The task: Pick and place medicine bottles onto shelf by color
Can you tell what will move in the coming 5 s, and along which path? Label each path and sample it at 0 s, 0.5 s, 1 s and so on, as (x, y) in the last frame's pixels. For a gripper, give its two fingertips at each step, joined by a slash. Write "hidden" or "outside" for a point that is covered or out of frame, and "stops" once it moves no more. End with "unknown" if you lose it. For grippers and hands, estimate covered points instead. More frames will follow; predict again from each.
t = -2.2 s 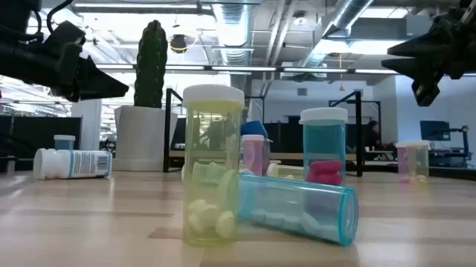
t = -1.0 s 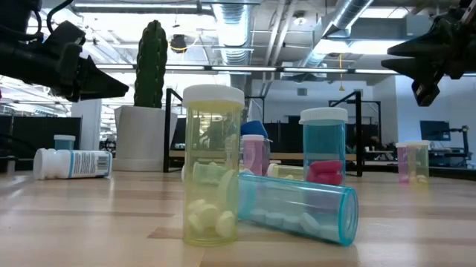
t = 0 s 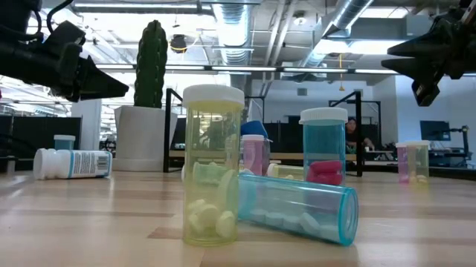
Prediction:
robot's right gripper: (384, 55)/(379, 68) (384, 55)/(379, 68) (384, 55)/(379, 68) (382, 34)/(378, 48) (383, 15)/(380, 28) (381, 2)/(380, 14) (347, 3)/(349, 15) (361, 59)/(371, 67) (386, 96)/(402, 100) (399, 120)/(423, 121) (383, 126)/(427, 129)

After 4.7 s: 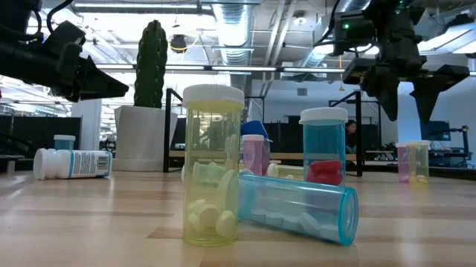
pink pill bottle with white cap: (406, 162) (406, 162) (406, 162) (406, 162) (405, 162) (390, 146) (364, 128) (334, 122) (310, 119) (306, 126) (303, 133)
robot's right gripper: (393, 121)/(429, 123) (382, 135)/(428, 136) (383, 151)/(427, 151) (383, 160)/(424, 163) (390, 160)/(417, 162) (393, 155)/(406, 156) (349, 111)/(362, 113) (332, 111)/(344, 113) (294, 114)/(304, 115) (286, 132)/(293, 133) (288, 136)/(294, 137)

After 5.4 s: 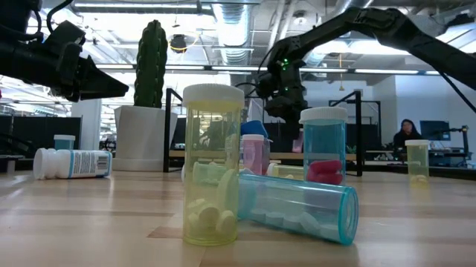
robot's right gripper: (300, 138)/(306, 139) (303, 138)/(306, 139) (305, 139)/(307, 139) (311, 143)/(313, 144) (314, 143)/(315, 143) (314, 143)/(315, 143) (313, 143)/(315, 143) (311, 137)/(314, 136) (306, 111)/(312, 111) (290, 94)/(306, 95) (334, 87)/(351, 87)

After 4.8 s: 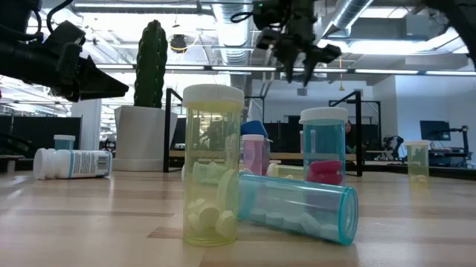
yellow pill bottle with white cap: (418, 163) (418, 163) (418, 163) (418, 163) (418, 163) (418, 163) (418, 163) (419, 161) (412, 146) (369, 117) (345, 123)
robot's right gripper: (297, 84)/(312, 86) (377, 97)/(396, 98) (422, 129)/(435, 131) (441, 133)/(457, 136) (421, 141)/(433, 147) (414, 154)/(424, 158) (413, 155)/(421, 157) (415, 155)/(419, 157) (414, 132)/(417, 134) (372, 114)/(374, 115) (317, 109)/(321, 110)

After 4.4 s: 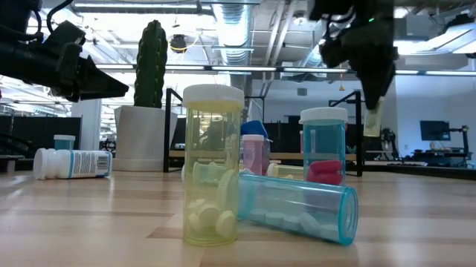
yellow pill bottle with white cap: (373, 116) (350, 122) (327, 127) (303, 132) (306, 137) (309, 140) stops
robot's right gripper: (372, 110)/(375, 112) (331, 115)/(333, 115) (301, 118)/(305, 119) (302, 128)/(304, 128) (308, 130)/(308, 131) (307, 133)/(308, 134) (309, 134)/(310, 134) (307, 123)/(309, 123) (308, 74)/(311, 77) (329, 39)/(335, 46) (365, 55)/(370, 66)

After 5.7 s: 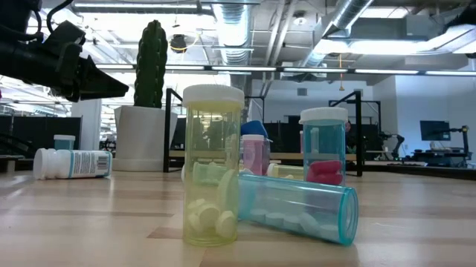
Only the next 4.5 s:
robot's right gripper: outside outside outside outside outside outside outside outside outside (326, 77)/(324, 82)

